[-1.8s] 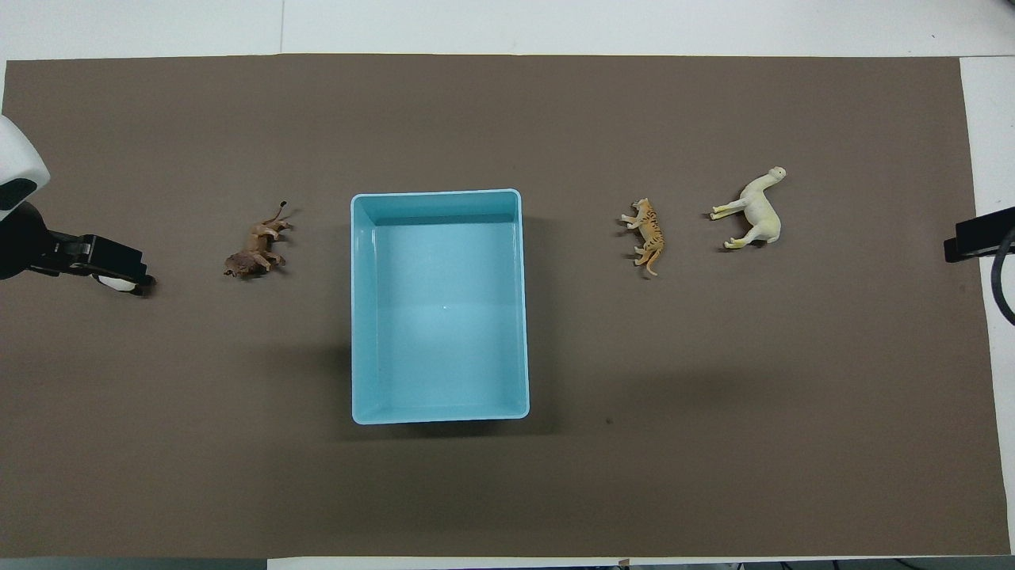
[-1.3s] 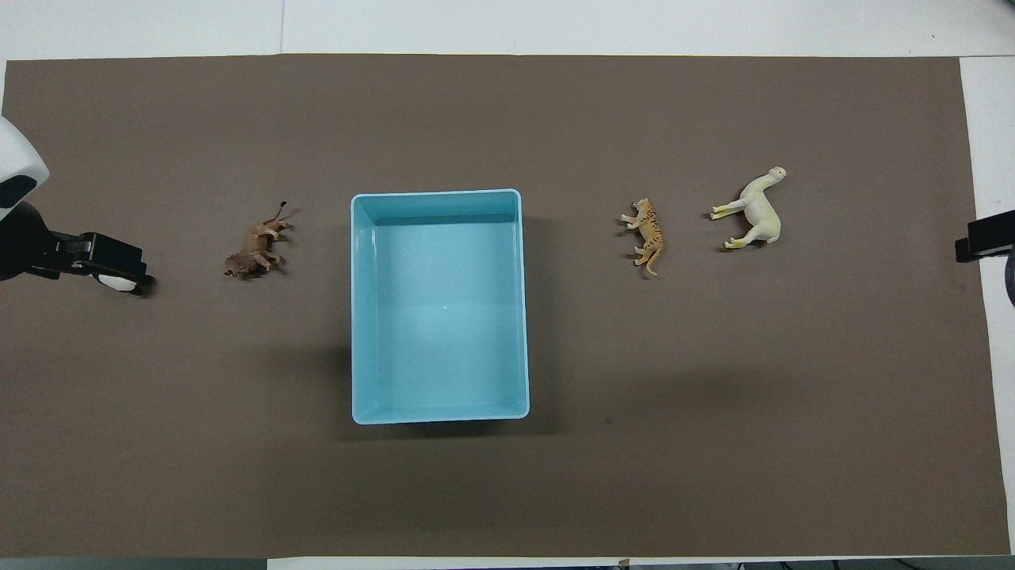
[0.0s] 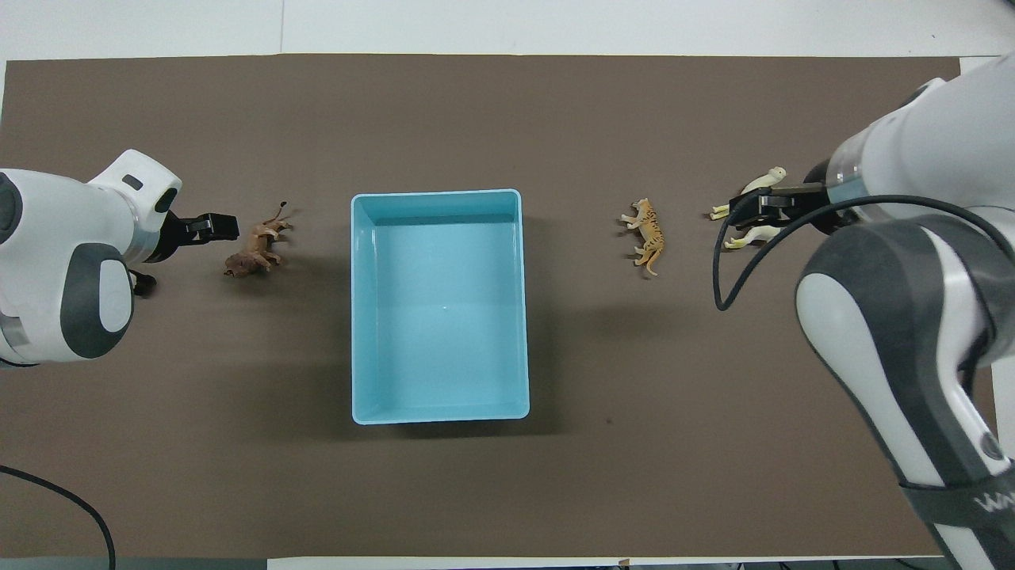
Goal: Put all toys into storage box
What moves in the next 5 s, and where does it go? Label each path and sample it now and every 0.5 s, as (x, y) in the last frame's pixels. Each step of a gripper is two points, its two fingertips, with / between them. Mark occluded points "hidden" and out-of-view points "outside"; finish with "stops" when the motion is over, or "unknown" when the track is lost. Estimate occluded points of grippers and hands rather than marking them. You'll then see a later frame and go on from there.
brown toy lion: (259, 249) (259, 249) (258, 248) (255, 243) (269, 235) (371, 254) (443, 285) (456, 284) (466, 281) (475, 277) (477, 275)
robot's left gripper: (229, 231)/(171, 243) (268, 237)/(213, 246) (273, 243)/(219, 252) (280, 246)/(237, 253) (265, 230)/(220, 240) (392, 236)/(348, 263) (435, 264)/(385, 303) (291, 240)/(230, 276) (103, 238)/(48, 280) (80, 239)/(51, 292) (105, 249)/(85, 302)
robot's right gripper: (818, 221)/(742, 220) (744, 196)/(680, 198) (724, 197)/(663, 201) (680, 195)/(623, 201) (670, 201)/(616, 208) (658, 213)/(606, 222) (648, 212)/(617, 218) (646, 203)/(613, 209) (502, 233)/(461, 236) (438, 283)/(391, 286) (520, 240)/(452, 239)

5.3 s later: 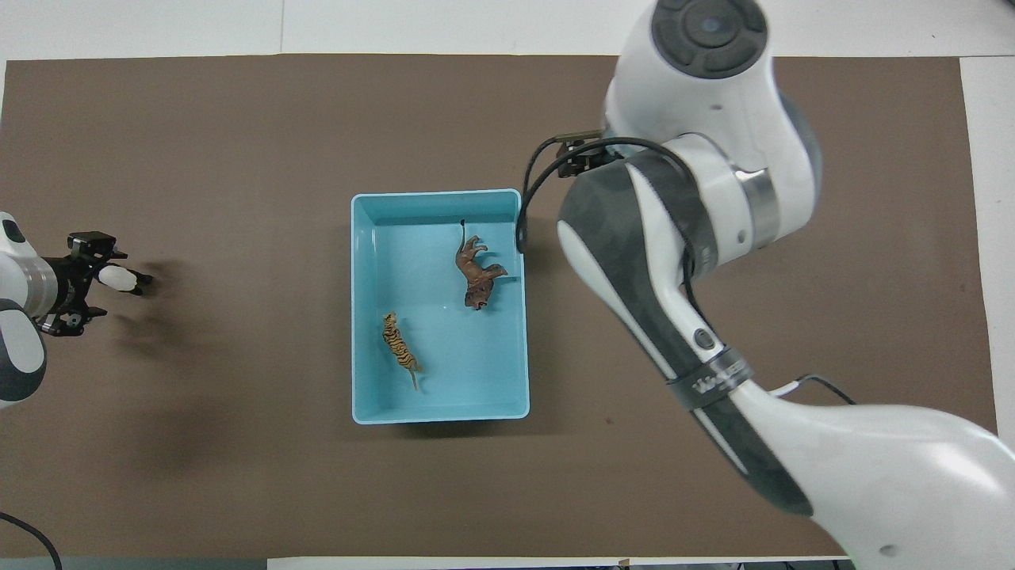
black and white toy panda: (117, 277) (117, 277) (100, 272) (250, 248) hidden (454, 315) (454, 315) (454, 315) hidden (455, 320) (455, 320)
cream toy horse: hidden hidden (755, 209) (755, 209) (754, 204) (739, 204) (696, 203) hidden hidden (447, 271) (447, 271)
robot's left gripper: (116, 254)/(97, 307) (130, 260)/(116, 300) (115, 258)/(104, 280) (260, 232)/(243, 256) (400, 276)/(383, 297) (379, 253)/(333, 302) (183, 253)/(104, 279) (170, 256)/(88, 270) (181, 271)/(101, 275) (180, 275)/(100, 277) (184, 255)/(104, 256)
robot's right gripper: (648, 170)/(578, 174) (769, 168)/(712, 185) (791, 187)/(737, 207) (779, 189)/(727, 209) (767, 194)/(740, 203) (747, 198)/(722, 207) (696, 193)/(664, 201) (502, 252)/(467, 256) (470, 261)/(424, 262) (543, 195)/(469, 192) (800, 94)/(718, 103)

